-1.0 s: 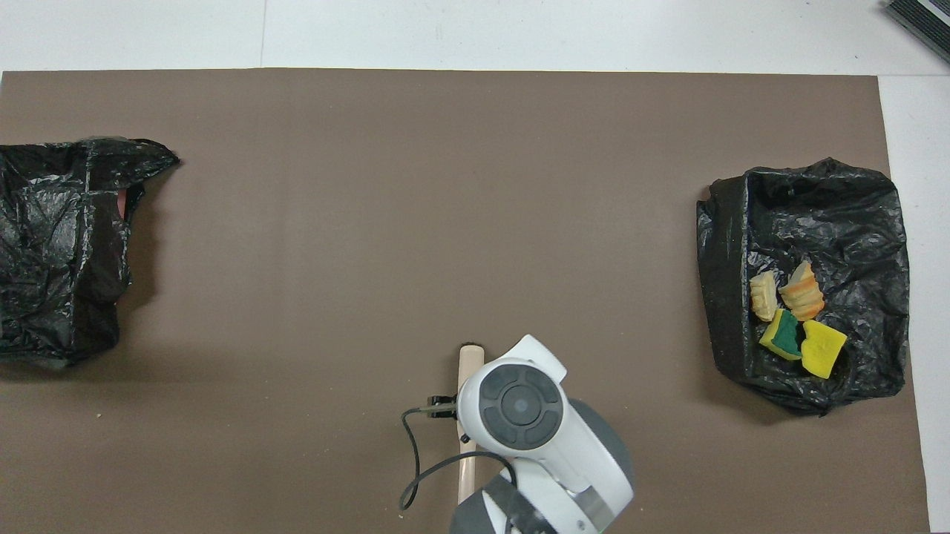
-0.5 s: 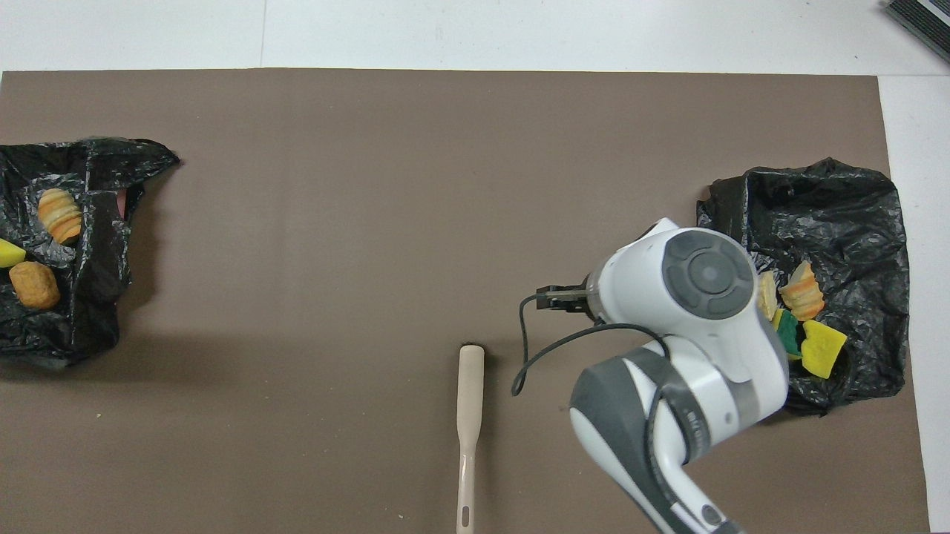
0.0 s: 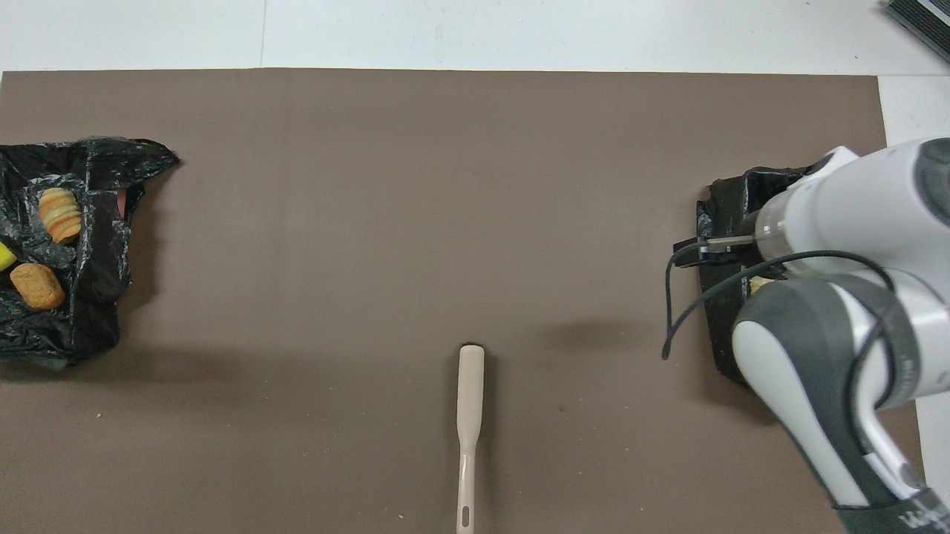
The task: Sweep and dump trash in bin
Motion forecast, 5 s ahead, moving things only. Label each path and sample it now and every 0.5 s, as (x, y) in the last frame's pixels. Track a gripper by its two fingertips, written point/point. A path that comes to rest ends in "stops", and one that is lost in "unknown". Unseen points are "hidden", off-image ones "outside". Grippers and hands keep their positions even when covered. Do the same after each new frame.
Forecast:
beige dustpan: hidden (78, 209) (228, 183) (356, 180) (417, 181) (441, 187) (459, 191) stops
robot's left gripper: outside outside (168, 262)/(150, 247) (350, 257)/(330, 252) (429, 255)/(410, 256) (477, 265)/(460, 267) (489, 258)/(451, 265) (394, 243)/(329, 246) (201, 273)/(117, 265) (91, 296)/outside (81, 274)/outside
robot's right gripper: (755, 255)/(688, 258) (895, 257)/(816, 261) (928, 263)/(848, 265) (940, 266)/(857, 269) (936, 266)/(853, 269) (928, 264)/(845, 271) stops

